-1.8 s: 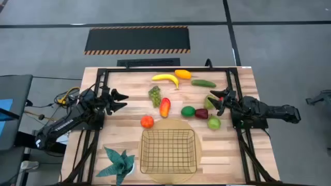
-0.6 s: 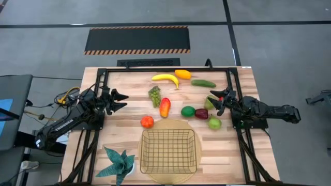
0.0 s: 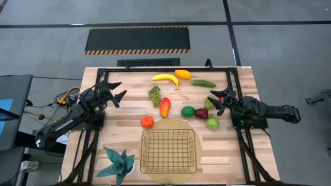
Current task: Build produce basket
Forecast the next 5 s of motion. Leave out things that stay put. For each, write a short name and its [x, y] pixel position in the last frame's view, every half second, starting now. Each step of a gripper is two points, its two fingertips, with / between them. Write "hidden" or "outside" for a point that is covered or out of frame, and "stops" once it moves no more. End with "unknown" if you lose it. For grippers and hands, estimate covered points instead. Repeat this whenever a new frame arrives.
olive green pear: [210, 102] [210, 102] [210, 102] [210, 102] [210, 102] [210, 102] [210, 102] [210, 102] [199, 89] [180, 102] [175, 127]
robot's left gripper: [123, 83]/[127, 91] [122, 85]/[125, 85] [125, 86]/[124, 85] [125, 82]/[127, 83] [129, 82]/[134, 85] [129, 82]/[134, 86] [128, 82]/[134, 86] [128, 81]/[133, 84] [128, 81]/[133, 84] [128, 82]/[133, 86] [127, 83]/[133, 88]
robot's right gripper: [207, 98]/[210, 91] [211, 91]/[211, 90] [224, 77]/[223, 75] [219, 75]/[227, 70] [219, 94]/[228, 87] [208, 103]/[217, 96] [207, 106]/[215, 99] [208, 103]/[213, 99] [199, 90]/[204, 86] [179, 102]/[182, 96] [173, 142]/[175, 134]

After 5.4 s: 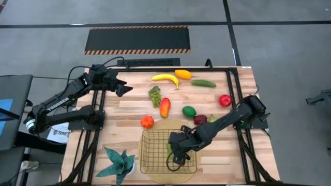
olive green pear: [174, 148] [179, 148] [181, 151] [179, 152] stops
dark red apple: [201, 120] [201, 120] [201, 120] [201, 120] [201, 120] [201, 120] [201, 120] [201, 120] [199, 118] [195, 114] [175, 122]
robot's right gripper: [173, 152]/[175, 143] [181, 146]/[183, 137] [185, 154]/[184, 145] [184, 155]/[183, 146] [184, 156]/[183, 144] [181, 141]/[181, 128] [200, 119]/[202, 107] [200, 124]/[201, 114] [199, 123]/[200, 114] [193, 118]/[195, 110] [175, 125]/[176, 115]

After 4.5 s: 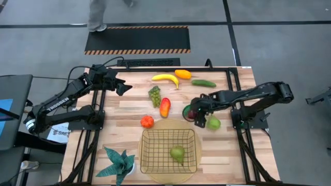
olive green pear: [177, 153] [177, 153] [179, 155] [182, 156] stops
dark red apple: [195, 114] [175, 122] [172, 129] [174, 136] [176, 142] stops
robot's right gripper: [193, 118]/[195, 110] [175, 125]/[176, 115] [166, 148]/[165, 137] [173, 148]/[174, 138] [179, 145]/[180, 135] [179, 146]/[181, 132] [182, 135]/[185, 121] [205, 102]/[217, 96] [222, 100]/[235, 100] [222, 97]/[234, 100] [220, 98]/[232, 101]

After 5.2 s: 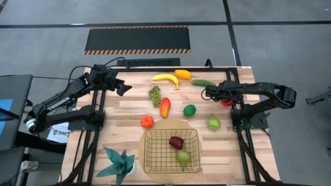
bright red pomegranate: [227, 100] [224, 102] [201, 98] [177, 110] [174, 138] [173, 146] [171, 154] [169, 158] [160, 158] stops
robot's right gripper: [221, 98]/[232, 101] [218, 101]/[227, 102] [198, 94]/[207, 93] [176, 114]/[180, 107] [175, 146]/[176, 136] [171, 158]/[171, 147] [172, 159]/[172, 149] [174, 163]/[173, 149] [182, 153]/[184, 139] [209, 122]/[219, 112] [208, 120]/[220, 117]

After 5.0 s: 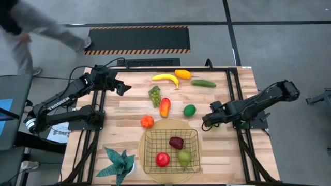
light green pear: [214, 123] [215, 124] [211, 125] [190, 123] [167, 129] [163, 134] hidden hidden hidden [159, 144] [159, 145]
robot's right gripper: [208, 120]/[220, 117] [207, 126]/[218, 122] [206, 127]/[215, 124] [180, 124]/[187, 119] [160, 139]/[162, 128] [158, 146]/[156, 134] [159, 150]/[157, 136] [160, 154]/[157, 142] [161, 153]/[158, 140] [162, 154]/[158, 140] [155, 141]/[152, 125]

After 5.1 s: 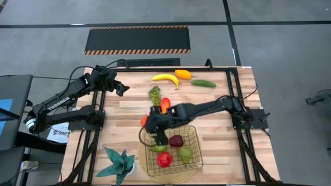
orange tangerine: [147, 122] [147, 122] [147, 121] [147, 121] [149, 121] [149, 122] [150, 122] [150, 120] [151, 118] [165, 122] hidden
robot's right gripper: [151, 135]/[149, 119] [142, 120]/[145, 106] [145, 126]/[148, 114] [145, 126]/[149, 114] [142, 118]/[148, 107] [145, 120]/[155, 111] [146, 123]/[156, 115] [147, 123]/[156, 115] [148, 120]/[155, 114] [157, 119]/[162, 110] [184, 145]/[189, 135]

